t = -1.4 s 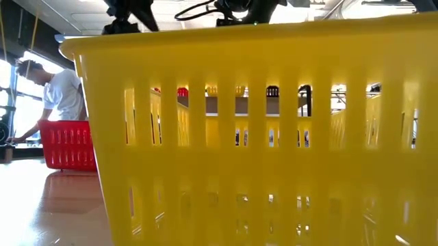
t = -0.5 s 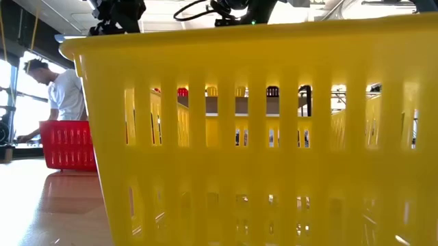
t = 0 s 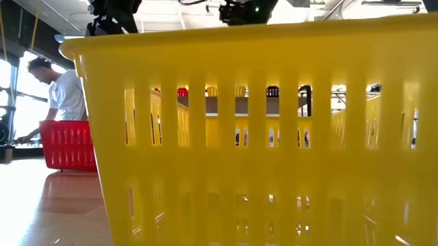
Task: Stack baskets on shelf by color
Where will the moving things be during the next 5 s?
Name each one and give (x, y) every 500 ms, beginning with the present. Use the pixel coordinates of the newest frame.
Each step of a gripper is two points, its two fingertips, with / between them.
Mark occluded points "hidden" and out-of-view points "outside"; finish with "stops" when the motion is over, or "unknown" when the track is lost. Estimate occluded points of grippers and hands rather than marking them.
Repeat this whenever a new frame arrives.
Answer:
black plastic basket: hidden hidden hidden hidden hidden hidden hidden hidden hidden (45, 26) (123, 44)
left gripper: (140, 52)/(127, 53) (99, 40)/(84, 43) (58, 28)/(40, 33) (33, 20)/(14, 27) outside outside outside outside outside outside (115, 33)/(106, 36)
right gripper: (242, 55)/(250, 55) (236, 48)/(244, 49) (231, 42)/(238, 43) (228, 37)/(234, 38) (229, 33)/(235, 34) (230, 31)/(235, 33) (230, 31)/(235, 33) (229, 31)/(235, 33) (227, 31)/(233, 33) (226, 1)/(240, 3) outside

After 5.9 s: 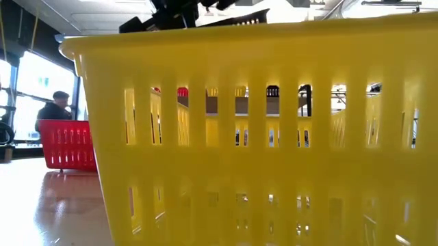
black plastic basket: (227, 37) (241, 31) (247, 28) (252, 27) (261, 24) (271, 20) (279, 16) (283, 23) (281, 39) hidden (276, 82)
left gripper: (196, 42)/(189, 44) (207, 40)/(201, 43) (212, 38)/(207, 42) (218, 34)/(207, 42) (222, 34)/(208, 28) (216, 29)/(208, 14) (206, 21)/(204, 7) (199, 19)/(202, 5) (197, 25)/(202, 13) (196, 28)/(201, 18) (196, 28)/(201, 18)
right gripper: (219, 10)/(207, 5) (242, 28)/(252, 28) (254, 34)/(266, 34) (259, 31)/(266, 31) (267, 27)/(273, 27) (274, 18)/(279, 18) (279, 7)/(284, 7) (282, 13)/(288, 13) (283, 40)/(288, 40) (280, 58)/(285, 58) (277, 71)/(283, 71)

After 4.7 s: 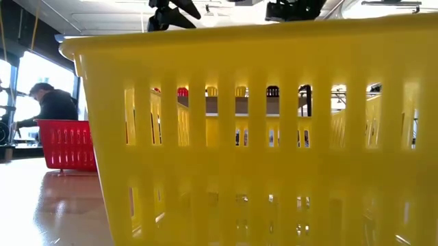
red plastic basket: (79, 146) (79, 146) (79, 146) (79, 146) (79, 146) (79, 146) (79, 146) (79, 146) (79, 146) (80, 143) (83, 135)
left gripper: (196, 28)/(201, 18) (196, 28)/(201, 18) (196, 28)/(201, 18) (196, 28)/(201, 18) (191, 32)/(192, 24) (182, 38)/(177, 36) (173, 44)/(162, 47) (149, 59)/(131, 62) (122, 75)/(97, 78) (103, 90)/(77, 92) (95, 100)/(77, 102)
right gripper: (278, 66)/(283, 66) (276, 75)/(282, 75) (275, 79)/(282, 79) (272, 79)/(287, 79) (272, 72)/(290, 72) (274, 60)/(292, 60) (276, 48)/(294, 48) (272, 36)/(297, 35) (267, 24)/(299, 22) (265, 17)/(303, 13) (270, 16)/(308, 11)

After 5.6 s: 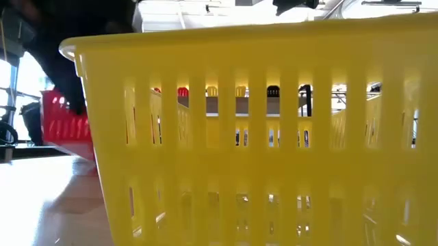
red plastic basket: (86, 126) (138, 52) (169, 8) hidden hidden (171, 83) (171, 86) (171, 89) stops
left gripper: (85, 112)/(78, 115) (131, 43)/(124, 43) (161, 13)/(154, 12) (166, 42)/(160, 43) (168, 62)/(163, 64) (168, 73)/(163, 75) (168, 78)/(163, 79) (170, 79)/(161, 81) (174, 72)/(159, 74) (175, 52)/(160, 53) (184, 38)/(178, 38)
right gripper: (276, 16)/(313, 9) (281, 27)/(300, 26) (285, 38)/(293, 39) (290, 47)/(298, 47) (292, 53)/(300, 53) (292, 55)/(301, 55) (296, 60)/(309, 60) (308, 69)/(327, 69) (330, 85)/(354, 85) (353, 106)/(381, 106) (355, 123)/(383, 123)

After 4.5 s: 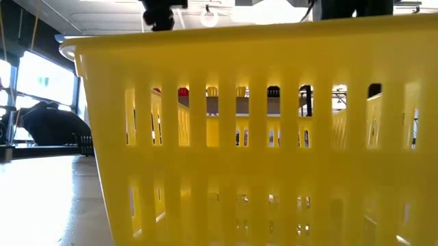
yellow plastic basket: hidden hidden hidden hidden (356, 113) (342, 75) (299, 35) hidden hidden hidden hidden
left gripper: (175, 52)/(160, 53) (184, 38)/(178, 38) (186, 36)/(182, 36) (186, 36)/(182, 36) (186, 36)/(182, 36) (186, 36)/(182, 36) (175, 40)/(170, 41) (168, 43)/(162, 44) (162, 45)/(156, 46) (156, 46)/(151, 48) (156, 46)/(151, 48)
right gripper: (353, 106)/(381, 106) (355, 123)/(383, 123) (360, 132)/(378, 132) (363, 133)/(372, 133) (363, 110)/(370, 110) (344, 67)/(351, 67) (301, 31)/(307, 32) (277, 31)/(283, 32) (260, 40)/(265, 40) (242, 48)/(248, 48) (240, 60)/(245, 60)

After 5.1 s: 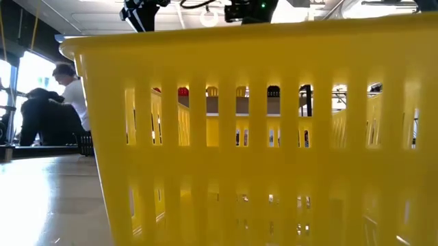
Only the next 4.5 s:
left gripper: (156, 46)/(151, 48) (156, 46)/(151, 48) (156, 46)/(151, 48) (156, 46)/(151, 48) (156, 46)/(151, 48) (156, 46)/(151, 48) (156, 46)/(151, 48) (156, 46)/(151, 48) (147, 48)/(141, 49) (125, 52)/(118, 53)
right gripper: (240, 63)/(245, 63) (241, 69)/(246, 69) (242, 75)/(247, 75) (242, 80)/(252, 80) (241, 79)/(257, 79) (241, 76)/(257, 76) (241, 74)/(257, 74) (241, 72)/(257, 72) (248, 68)/(263, 68) (264, 59)/(276, 59)

